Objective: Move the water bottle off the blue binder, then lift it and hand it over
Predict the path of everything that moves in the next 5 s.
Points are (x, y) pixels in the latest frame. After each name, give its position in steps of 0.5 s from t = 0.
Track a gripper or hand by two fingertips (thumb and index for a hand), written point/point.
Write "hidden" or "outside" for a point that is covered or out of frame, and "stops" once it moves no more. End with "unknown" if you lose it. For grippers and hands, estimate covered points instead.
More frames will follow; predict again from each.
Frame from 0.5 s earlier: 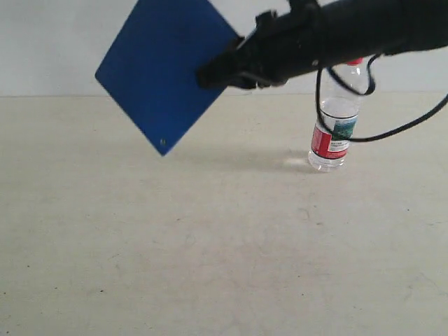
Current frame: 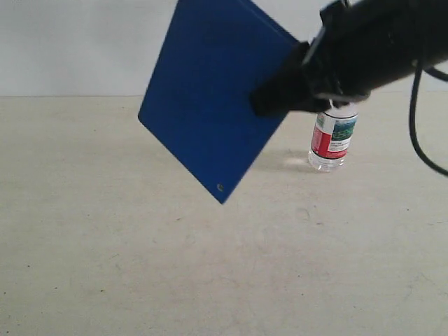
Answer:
blue binder: (218, 89) (182, 73) (146, 57) (122, 47) (107, 42) (92, 37) (93, 50) (97, 71) (127, 71) (123, 76) (118, 88)
robot's right gripper: (254, 99)/(265, 93) (208, 122)/(222, 113) (198, 14)/(215, 6) outside outside outside (441, 209)/(441, 209) (382, 226)/(382, 226) outside outside outside

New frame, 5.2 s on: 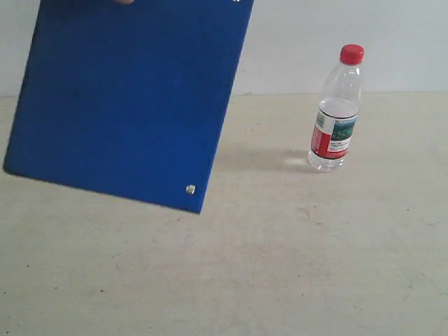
blue binder: (132, 97) (170, 84) (195, 78) (200, 79) (205, 81) (181, 74) (150, 65) (120, 56) (107, 51) (93, 53) (87, 61)
human hand: (125, 1)/(133, 3) outside outside outside (165, 2)/(171, 3) outside outside outside outside outside outside

